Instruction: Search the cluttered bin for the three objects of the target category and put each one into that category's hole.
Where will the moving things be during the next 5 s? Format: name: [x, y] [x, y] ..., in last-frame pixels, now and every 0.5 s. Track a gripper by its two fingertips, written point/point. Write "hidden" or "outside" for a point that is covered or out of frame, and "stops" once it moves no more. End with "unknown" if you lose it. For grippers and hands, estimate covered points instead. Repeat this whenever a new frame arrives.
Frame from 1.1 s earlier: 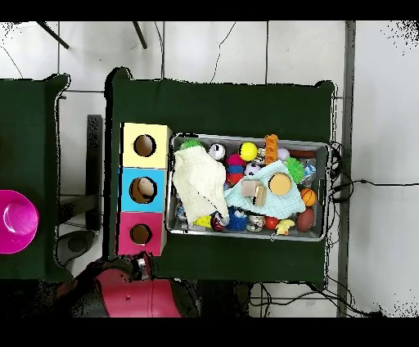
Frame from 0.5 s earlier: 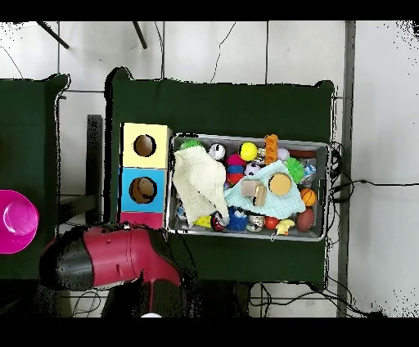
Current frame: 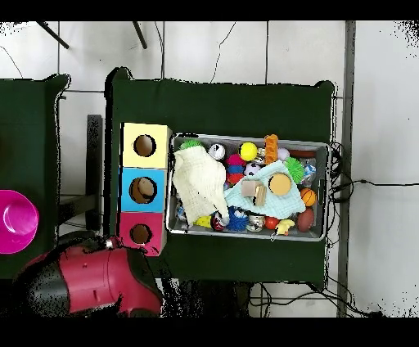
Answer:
pink plastic bowl: [7, 222] [7, 222] [7, 222] [4, 221] [4, 221] [4, 221] [6, 221] [7, 221] [5, 216] [2, 205] [0, 198]
gripper: [103, 241]/[118, 236] [94, 266]/[110, 261] [92, 281]/[108, 277] [92, 310]/[108, 306] [106, 303]/[121, 300] [119, 278]/[134, 277] [127, 249]/[141, 248] [129, 219]/[143, 218] [116, 203]/[130, 201] [94, 190]/[109, 188] [100, 183]/[115, 181]

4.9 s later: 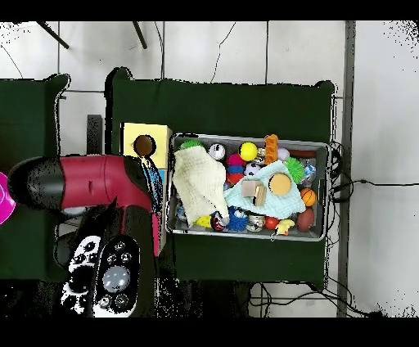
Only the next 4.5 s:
gripper: [95, 185]/[110, 183] [124, 177]/[139, 177] [134, 181]/[149, 182] [123, 191]/[137, 190] [117, 195]/[132, 194] [146, 191]/[161, 192] [185, 185]/[199, 185] [208, 193]/[222, 194] [230, 216]/[243, 217] [232, 236]/[245, 235]

